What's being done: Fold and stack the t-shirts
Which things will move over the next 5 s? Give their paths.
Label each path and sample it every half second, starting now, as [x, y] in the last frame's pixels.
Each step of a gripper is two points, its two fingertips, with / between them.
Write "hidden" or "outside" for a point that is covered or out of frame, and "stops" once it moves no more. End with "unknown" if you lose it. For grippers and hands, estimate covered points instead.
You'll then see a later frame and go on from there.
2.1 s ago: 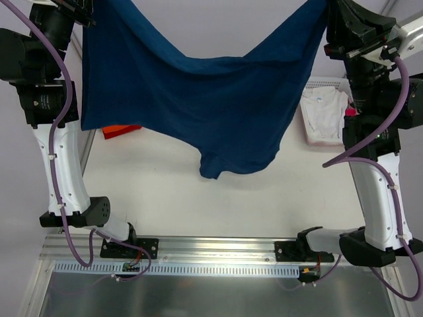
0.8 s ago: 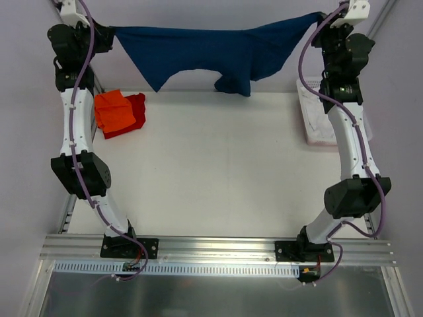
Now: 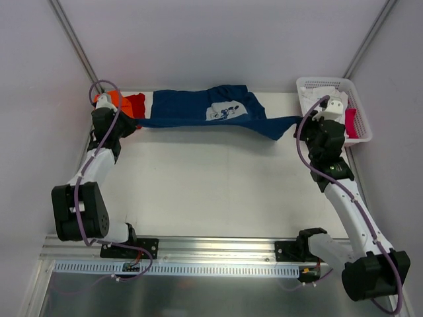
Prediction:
navy Mickey Mouse t-shirt: [215, 111] [213, 130] [215, 137] [215, 148] [215, 158] [215, 165] stops
robot's left gripper: [135, 121]/[135, 120] [135, 147]/[136, 147] [138, 161]/[139, 161] [128, 170]/[128, 170] [120, 173]/[125, 167] [114, 178]/[131, 161] [127, 161]/[145, 147] [140, 133]/[155, 123] [140, 126]/[154, 118] [138, 132]/[153, 123] [137, 131]/[151, 123]
robot's right gripper: [299, 118]/[299, 118] [288, 158]/[288, 158] [288, 175]/[288, 175] [305, 181]/[305, 181] [310, 179]/[314, 181] [300, 173]/[314, 179] [271, 148]/[287, 152] [255, 123]/[268, 126] [256, 116]/[268, 119] [254, 109]/[266, 113] [253, 109]/[264, 113]

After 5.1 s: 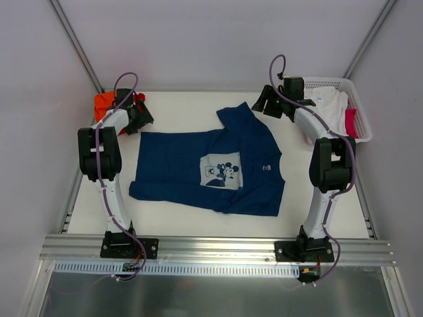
navy Mickey Mouse t-shirt: [215, 165] [215, 165] [215, 165] [215, 165] [215, 165] [215, 165] [215, 165] [214, 160] [215, 145] [227, 169] [225, 198]
robot's left gripper: [138, 131]/[151, 123] [143, 134]/[152, 129] [147, 134]/[148, 134] [147, 134]/[148, 134] [149, 134]/[150, 134] [150, 134]/[150, 134] [150, 134]/[150, 134] [148, 115]/[148, 115] [122, 99]/[123, 98] [88, 128]/[89, 128] [62, 153]/[63, 153]
robot's right gripper: [253, 109]/[264, 113] [254, 108]/[265, 112] [253, 104]/[264, 108] [248, 100]/[254, 107] [248, 97]/[251, 104] [236, 106]/[238, 109] [237, 113]/[237, 113] [243, 88]/[243, 88] [266, 83]/[266, 83] [328, 128]/[328, 128] [347, 140]/[347, 140]

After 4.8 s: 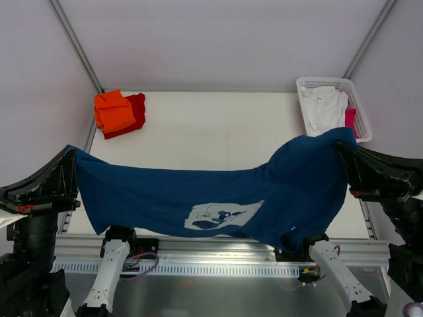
navy Mickey Mouse t-shirt: [220, 195] [235, 203] [231, 202] [218, 197] [208, 191] [203, 186] [207, 175] [210, 168] [211, 165] stops
robot's left gripper: [69, 145]/[70, 146] [44, 181]/[45, 182] [71, 185]/[71, 185] [90, 164]/[90, 164] [113, 140]/[114, 139] [116, 128]/[117, 128] [125, 123]/[126, 122] [134, 108]/[135, 107] [126, 108]/[146, 99] [134, 121]/[154, 113] [137, 135]/[157, 126]
robot's right gripper: [340, 137]/[340, 137] [400, 161]/[400, 161] outside [313, 99]/[313, 99] [282, 108]/[282, 108] [272, 107]/[272, 107] [269, 95]/[269, 95] [269, 88]/[269, 88] [263, 86]/[280, 87] [252, 108]/[271, 108] [245, 158]/[265, 157]

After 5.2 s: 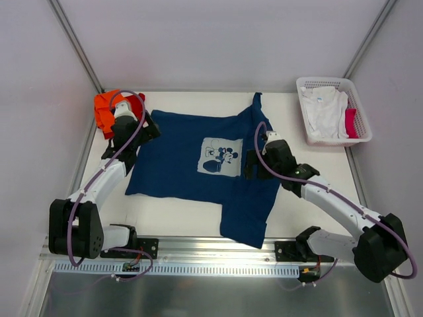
robot's right gripper: [244, 171]/[263, 169] [239, 194]/[257, 193] [236, 189]/[255, 191] [265, 200]/[286, 207] [267, 193]/[289, 198] [250, 195]/[271, 195] [242, 195]/[262, 195] [245, 197]/[265, 198] [260, 197]/[282, 196] [255, 186]/[277, 184] [231, 186]/[252, 183]

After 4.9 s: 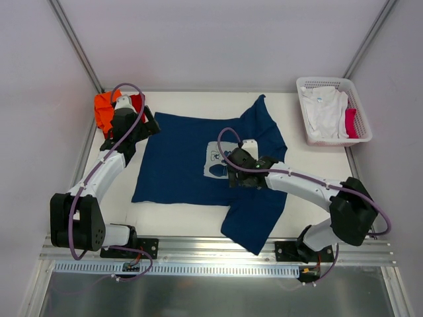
navy Mickey Mouse t-shirt: [216, 168] [216, 168] [219, 172] [223, 175] stops
robot's left gripper: [135, 131]/[156, 123] [135, 131]/[156, 123] [135, 131]/[155, 123] [135, 132]/[156, 123] [140, 134]/[160, 127] [146, 133]/[157, 129] [149, 126]/[158, 123] [146, 124]/[155, 121] [151, 132]/[159, 129] [158, 131]/[158, 131] [158, 131]/[158, 131]
robot's right gripper: [237, 181]/[258, 179] [225, 192]/[245, 189] [235, 194]/[255, 190] [246, 198]/[267, 194] [229, 142]/[252, 139] [250, 112]/[271, 112] [256, 102]/[277, 104] [256, 102]/[276, 104] [255, 103]/[275, 106] [257, 103]/[277, 106] [260, 99]/[271, 103]

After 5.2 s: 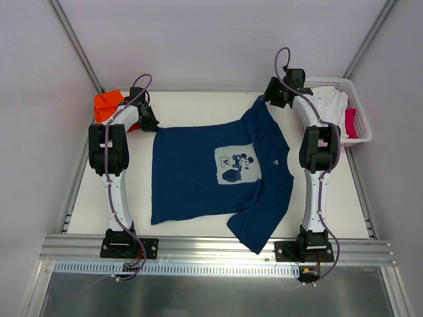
robot's left gripper: [158, 131]/[158, 130] [159, 130]/[159, 130] [159, 130]/[159, 130] [159, 130]/[159, 130] [159, 130]/[159, 130] [159, 130]/[159, 130] [156, 121]/[156, 121] [152, 123]/[153, 123] [150, 126]/[150, 126] [149, 130]/[150, 130] [148, 136]/[149, 136]
robot's right gripper: [262, 100]/[270, 103] [259, 95]/[266, 98] [258, 96]/[262, 99] [260, 97]/[264, 100] [263, 95]/[263, 95] [263, 99]/[263, 99] [267, 88]/[267, 88] [271, 91]/[271, 91] [275, 96]/[275, 96] [276, 102]/[276, 102] [278, 115]/[278, 115]

